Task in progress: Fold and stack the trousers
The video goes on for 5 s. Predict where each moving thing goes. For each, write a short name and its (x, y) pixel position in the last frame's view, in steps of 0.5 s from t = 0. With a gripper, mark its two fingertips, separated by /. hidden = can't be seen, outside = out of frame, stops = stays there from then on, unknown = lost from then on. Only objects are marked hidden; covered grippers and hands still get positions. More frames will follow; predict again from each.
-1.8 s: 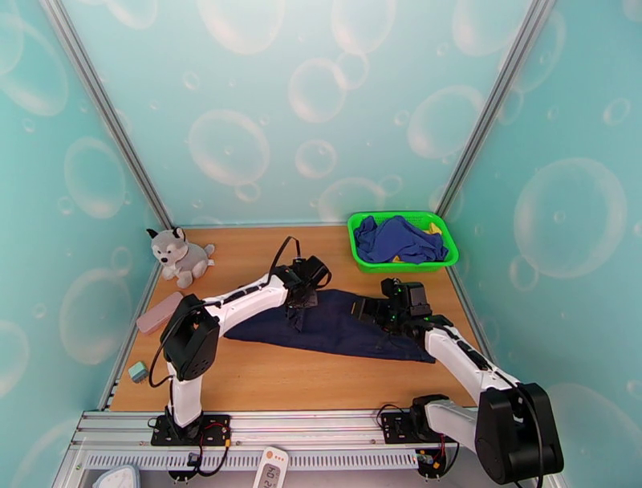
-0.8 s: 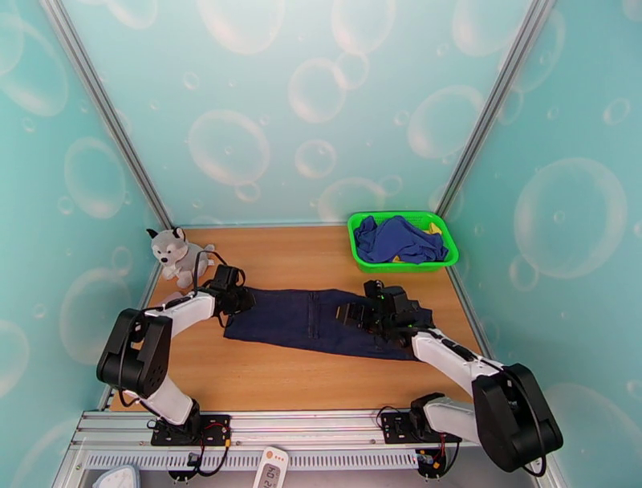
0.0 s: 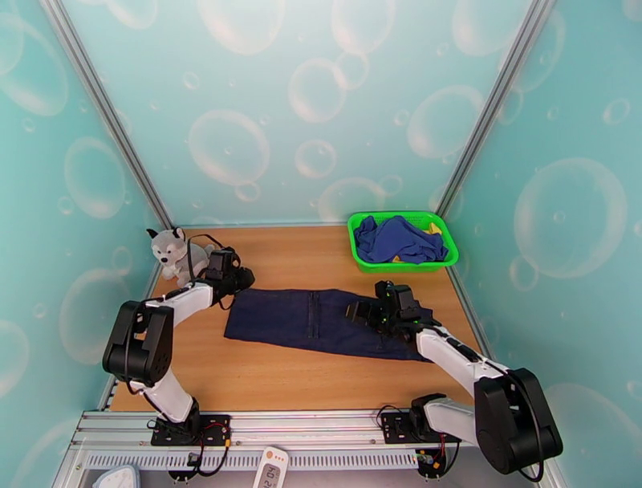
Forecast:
dark blue trousers: (329, 322) (327, 322) (326, 321) (326, 321) (325, 321) (319, 320) (302, 319) (286, 319) (267, 315) (283, 319) (289, 322)
left gripper: (244, 290)/(250, 277) (243, 292)/(248, 282) (242, 293)/(246, 285) (240, 294)/(244, 286) (239, 296)/(242, 287) (233, 294)/(235, 286) (220, 289)/(222, 283) (206, 284)/(209, 280) (214, 264)/(217, 261) (258, 280)/(261, 278) (284, 294)/(287, 292)
right gripper: (348, 316)/(350, 307) (349, 317)/(352, 308) (350, 317)/(353, 308) (352, 316)/(354, 307) (353, 315)/(355, 306) (356, 314)/(359, 305) (362, 313)/(365, 303) (368, 312)/(372, 302) (361, 317)/(364, 308) (353, 325)/(355, 316) (356, 330)/(357, 322)

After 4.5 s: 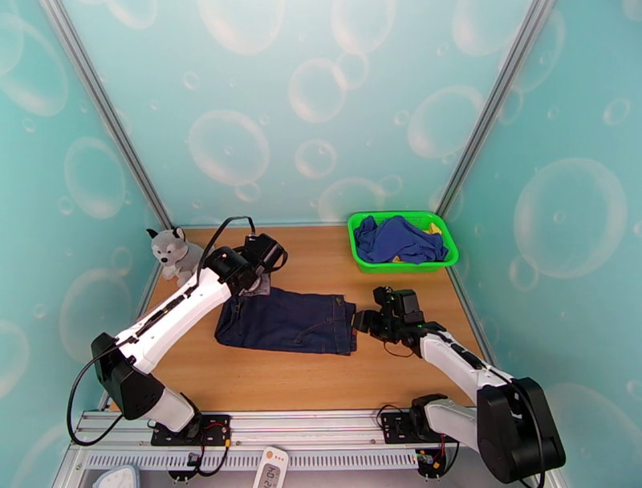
dark blue trousers: (283, 319) (289, 322) (296, 321) stops
left gripper: (258, 280)/(261, 278) (284, 294)/(287, 292) (327, 314)/(330, 312) (344, 325)/(347, 322) (347, 329)/(351, 325) (337, 314)/(340, 305) (285, 299)/(283, 288) (271, 297)/(268, 287) (271, 298)/(268, 288) (272, 308)/(269, 298) (273, 319)/(270, 310)
right gripper: (353, 325)/(355, 316) (356, 330)/(357, 322) (354, 331)/(355, 323) (353, 331)/(355, 323) (353, 331)/(355, 323) (354, 328)/(356, 319) (335, 302)/(337, 293) (327, 301)/(330, 292) (330, 306)/(333, 297) (330, 317)/(333, 308) (329, 330)/(332, 321)

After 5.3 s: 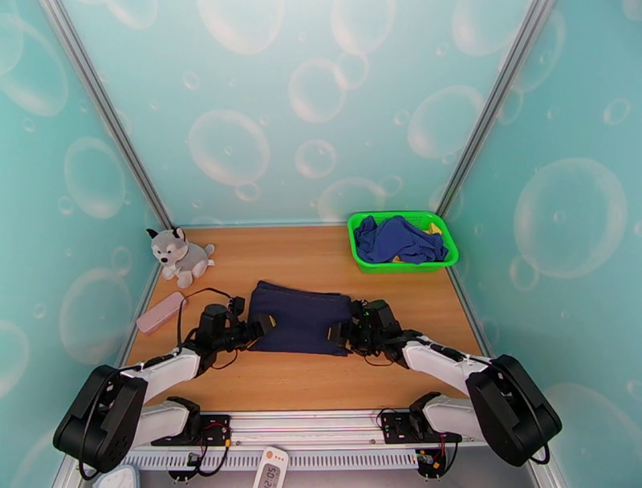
dark blue trousers: (299, 320) (299, 320) (299, 320) (299, 320) (299, 320) (299, 320) (301, 297) (303, 274) (305, 251) (288, 255) (280, 256)
left gripper: (274, 326)/(271, 317) (262, 311)/(265, 296) (277, 295)/(276, 285) (275, 302)/(275, 293) (274, 308)/(273, 300) (272, 314)/(272, 307) (281, 291)/(281, 284) (290, 267)/(290, 262) (299, 244)/(299, 239) (274, 249)/(274, 243) (274, 251)/(273, 243)
right gripper: (328, 338)/(331, 329) (333, 300)/(336, 291) (328, 296)/(330, 287) (326, 307)/(328, 298) (324, 318)/(326, 309) (322, 328)/(324, 319) (328, 328)/(330, 319) (334, 327)/(336, 318) (340, 326)/(342, 317) (340, 329)/(342, 320) (338, 332)/(340, 323)

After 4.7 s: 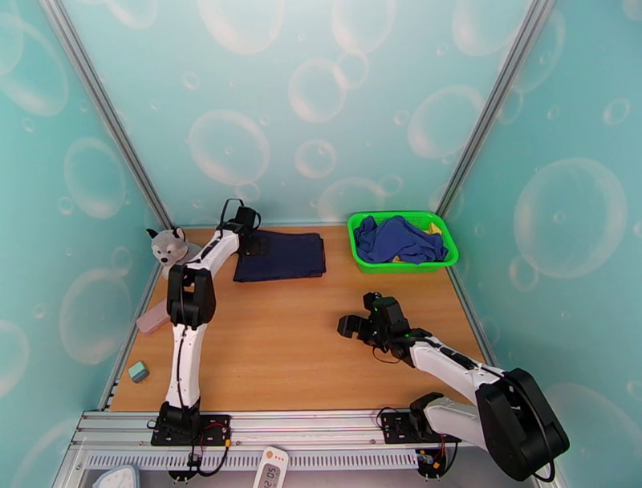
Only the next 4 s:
left gripper: (268, 249)/(268, 242) (278, 252)/(277, 243) (273, 255)/(273, 246) (197, 287)/(231, 282) (176, 297)/(217, 292) (173, 300)/(212, 293) (174, 292)/(214, 285) stops
right gripper: (339, 330)/(341, 321) (337, 332)/(339, 323) (340, 328)/(342, 319) (382, 305)/(417, 301) (395, 296)/(438, 297) (399, 292)/(441, 296) (385, 294)/(427, 295) (382, 288)/(423, 290) (385, 280)/(426, 282)

